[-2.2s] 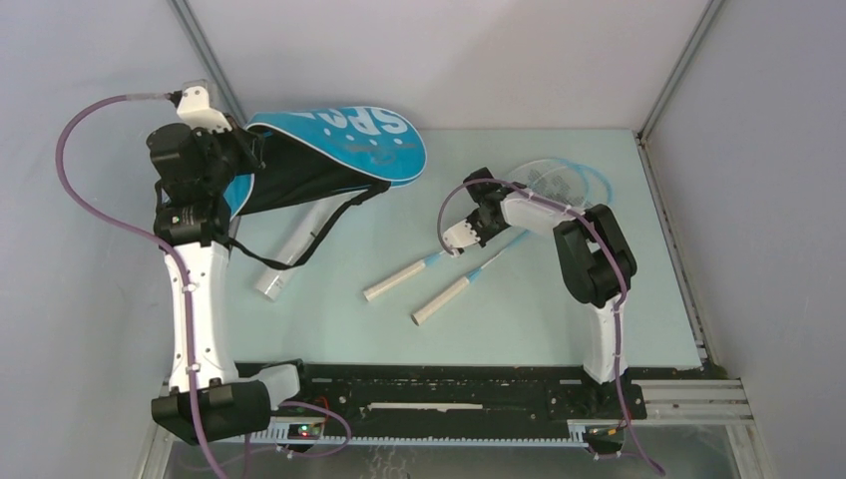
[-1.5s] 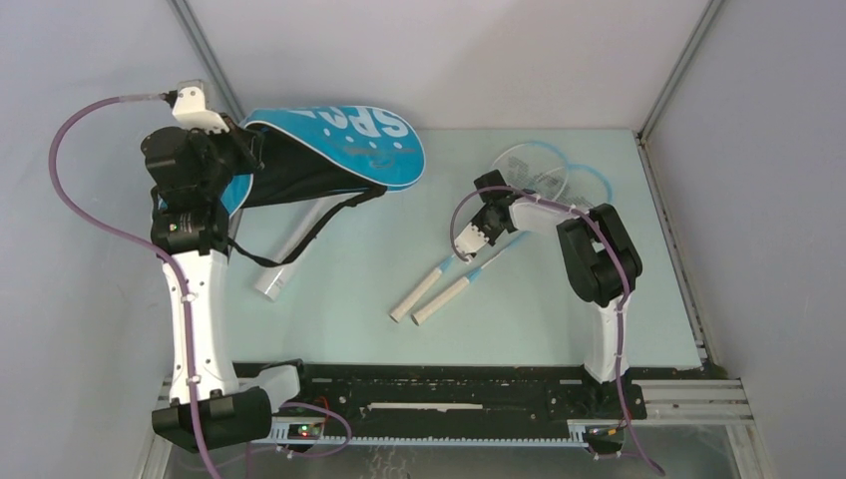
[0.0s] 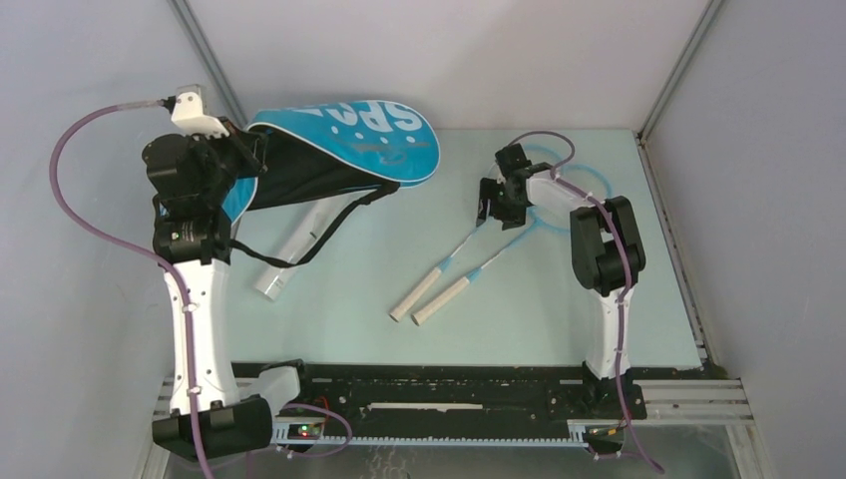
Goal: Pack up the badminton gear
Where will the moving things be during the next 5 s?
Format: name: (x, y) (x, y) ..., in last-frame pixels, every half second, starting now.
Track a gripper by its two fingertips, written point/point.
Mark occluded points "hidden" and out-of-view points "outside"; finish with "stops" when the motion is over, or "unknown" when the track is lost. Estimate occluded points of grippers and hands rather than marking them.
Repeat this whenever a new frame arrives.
blue and black racket bag: (328, 155) (328, 159) (328, 159) (329, 158) (332, 166) (334, 175) (337, 176) (343, 178) (376, 183) (398, 187) (405, 191)
blue badminton racket with white grip: (484, 229) (484, 229) (485, 229) (486, 229) (484, 230) (479, 227) (473, 212) (478, 197) (478, 236) (468, 266) (453, 282)
robot's left gripper: (265, 133)/(265, 133) (266, 134)/(266, 134) (268, 134)/(268, 134) (267, 132)/(267, 132) (272, 138)/(272, 138) (279, 151)/(279, 151) (285, 151)/(285, 151) (293, 151)/(293, 151) (332, 149)/(332, 149) (360, 145)/(360, 145) (374, 141)/(374, 141)
robot's right gripper: (478, 224)/(502, 228) (474, 217)/(496, 221) (483, 214)/(494, 216) (491, 213)/(495, 214) (494, 213)/(496, 213) (486, 210)/(487, 210) (482, 197)/(482, 197) (490, 184)/(490, 184) (493, 208)/(493, 208) (475, 256)/(475, 256) (447, 299)/(447, 299)

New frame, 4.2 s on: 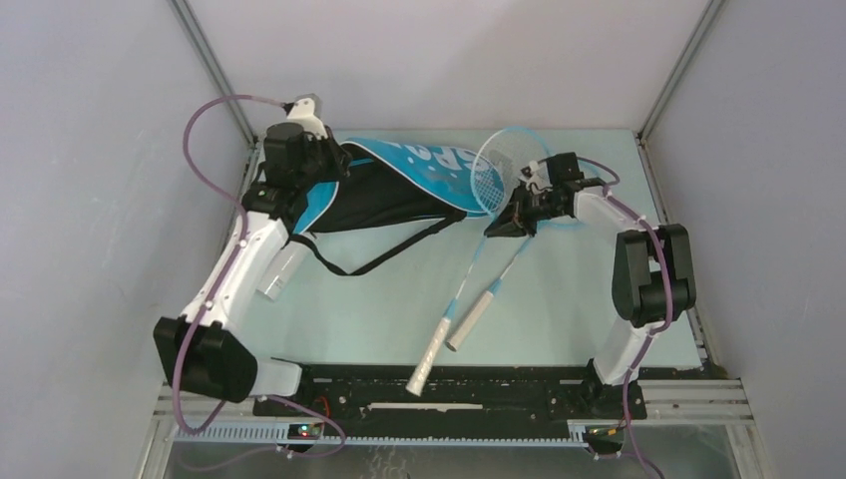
blue and black racket bag: (394, 185) (401, 189) (408, 193) (422, 198) (434, 204) (435, 209) (438, 219) (440, 228) (441, 225) (444, 219) (446, 216)
blue badminton racket with white grip: (476, 258) (461, 274) (446, 289) (432, 280) (441, 249) (445, 238) (452, 235) stops
robot's left gripper: (349, 154)/(349, 154) (366, 138)/(366, 138) (376, 155)/(376, 155) (384, 179)/(384, 179) (411, 211)/(411, 211) (415, 223)/(415, 223) (420, 246)/(420, 246) (428, 261)/(428, 261) (427, 255)/(427, 255) (430, 238)/(430, 238) (432, 236)/(432, 236)
robot's right gripper: (485, 233)/(485, 233) (464, 274)/(464, 274) (438, 305)/(438, 305) (443, 247)/(443, 247) (454, 217)/(454, 217) (455, 212)/(455, 212) (461, 203)/(461, 203) (466, 197)/(466, 197) (461, 208)/(476, 222) (452, 280)/(469, 285) (441, 304)/(457, 307)

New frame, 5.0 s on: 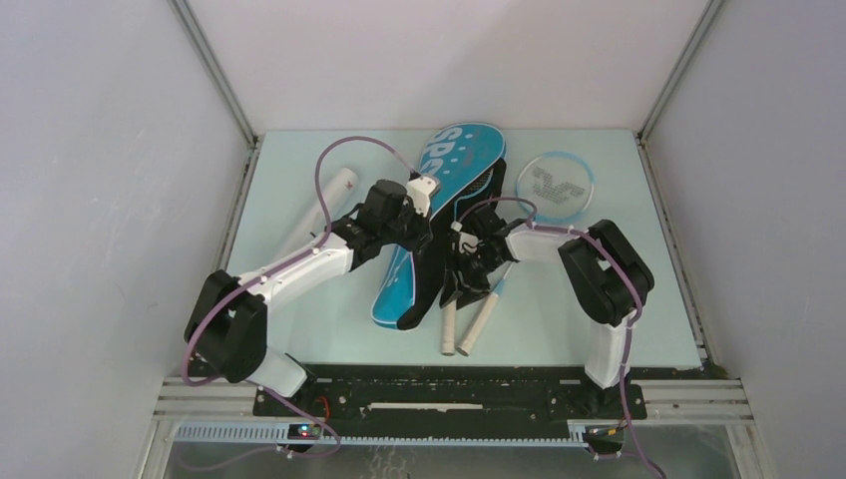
blue and black racket bag: (446, 216) (443, 218) (446, 215) (457, 221) (466, 225) (464, 225) (460, 225) (454, 225) (452, 226) (456, 228) (464, 236)
robot's left gripper: (432, 236)/(432, 236) (428, 245)/(428, 245) (433, 246)/(433, 246) (439, 249)/(439, 249) (442, 260)/(442, 260) (435, 258)/(435, 258) (433, 259)/(433, 259) (431, 260)/(431, 260) (427, 259)/(427, 259) (426, 261)/(426, 261) (420, 247)/(420, 247)
robot's right gripper: (441, 305)/(455, 307) (449, 303)/(449, 303) (453, 291)/(453, 291) (437, 279)/(437, 279) (442, 255)/(442, 255) (444, 272)/(452, 276) (448, 284)/(462, 281) (448, 290)/(457, 282) (450, 289)/(456, 283) (460, 297)/(460, 297) (459, 310)/(459, 310)

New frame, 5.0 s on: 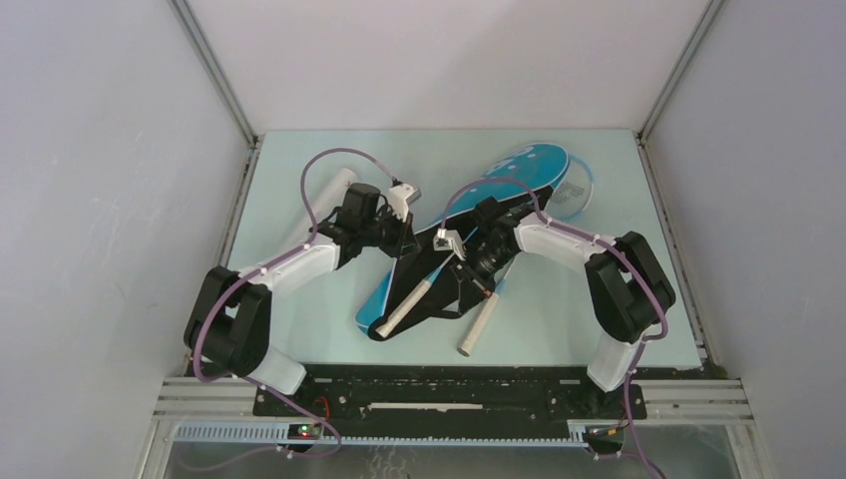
blue and black racket bag: (465, 237) (462, 234) (458, 230) (461, 230) (464, 231) (471, 233) (475, 229) (477, 224) (478, 215) stops
blue badminton racket with white grip: (468, 243) (466, 242) (465, 239) (466, 239) (468, 238) (472, 240) (475, 236) (478, 229) (482, 218) (487, 214) (491, 212)
robot's left gripper: (420, 247)/(420, 247) (412, 238)/(412, 238) (399, 228)/(399, 228) (400, 229)/(400, 229) (399, 221)/(413, 232) (404, 239)/(418, 260) (405, 262)/(412, 273) (417, 265)/(417, 265) (427, 222)/(427, 222) (437, 219)/(437, 219) (441, 219)/(441, 219)
robot's right gripper: (460, 311)/(460, 311) (463, 312)/(463, 312) (468, 301)/(468, 301) (469, 287)/(469, 287) (470, 283)/(470, 283) (473, 298)/(473, 298) (477, 281)/(477, 281) (476, 270)/(481, 268) (449, 247)/(460, 249) (430, 261)/(443, 268) (428, 257)/(436, 265)

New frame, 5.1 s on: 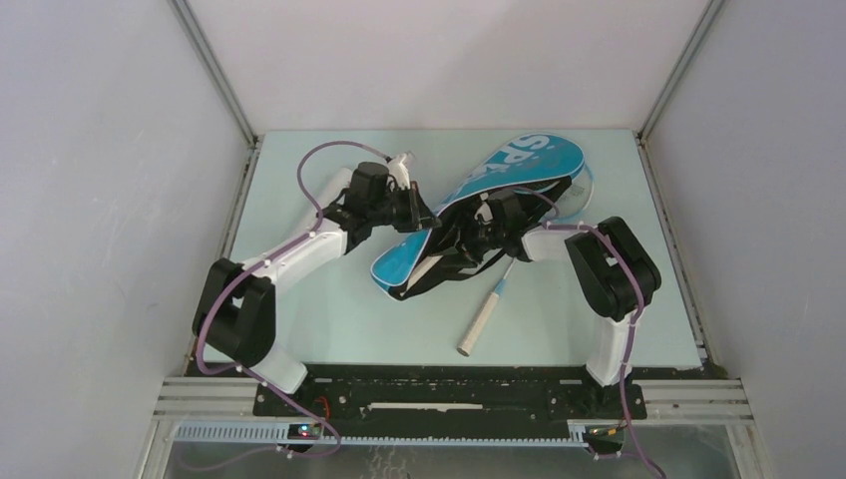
blue and black racket bag: (484, 210) (484, 207) (483, 204) (481, 206) (480, 206) (481, 206) (482, 205) (499, 198) (507, 194) stops
blue badminton racket with white grip: (492, 212) (490, 211) (486, 211) (483, 212) (480, 213) (481, 212) (482, 212) (503, 202) (511, 197) stops
robot's left gripper: (440, 222)/(440, 222) (443, 224)/(443, 224) (432, 226)/(432, 226) (433, 236)/(433, 236) (442, 246)/(442, 246) (446, 252)/(446, 252) (441, 248)/(441, 248) (426, 251)/(432, 274) (411, 266)/(412, 294) (416, 265)/(415, 281) (412, 281)/(412, 281)
robot's right gripper: (432, 252)/(441, 262) (432, 250)/(439, 259) (448, 250)/(449, 252) (450, 246)/(452, 249) (445, 248)/(448, 253) (444, 250)/(447, 254) (445, 250)/(449, 254) (461, 232)/(463, 236) stops

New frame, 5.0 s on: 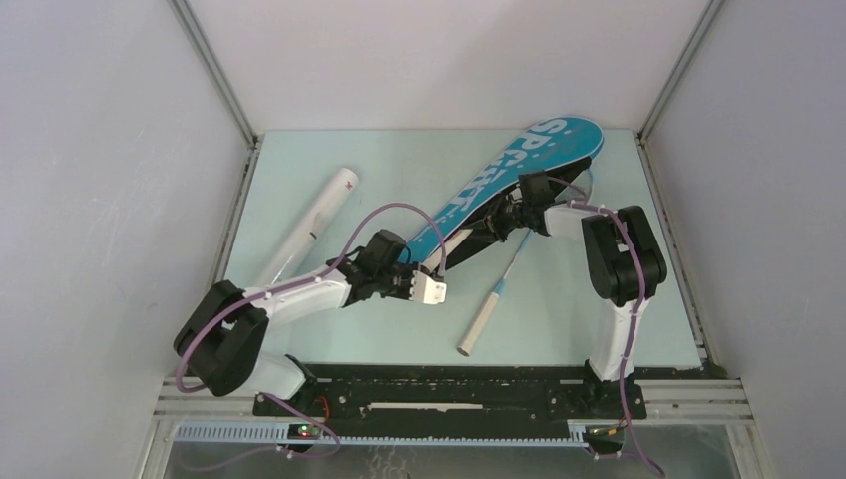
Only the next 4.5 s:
robot's left gripper: (412, 281)/(412, 281) (414, 288)/(414, 288) (417, 297)/(417, 297) (424, 307)/(424, 307) (429, 297)/(416, 322) (437, 242)/(443, 279) (451, 243)/(463, 260) (453, 239)/(453, 239) (435, 216)/(435, 216) (440, 220)/(440, 220)
robot's right gripper: (462, 228)/(464, 232) (463, 225)/(466, 229) (466, 232)/(469, 237) (458, 235)/(462, 239) (458, 235)/(462, 239) (458, 235)/(466, 242) (461, 237)/(470, 243) (463, 237)/(482, 248) (462, 239)/(479, 245) (454, 247)/(464, 246)

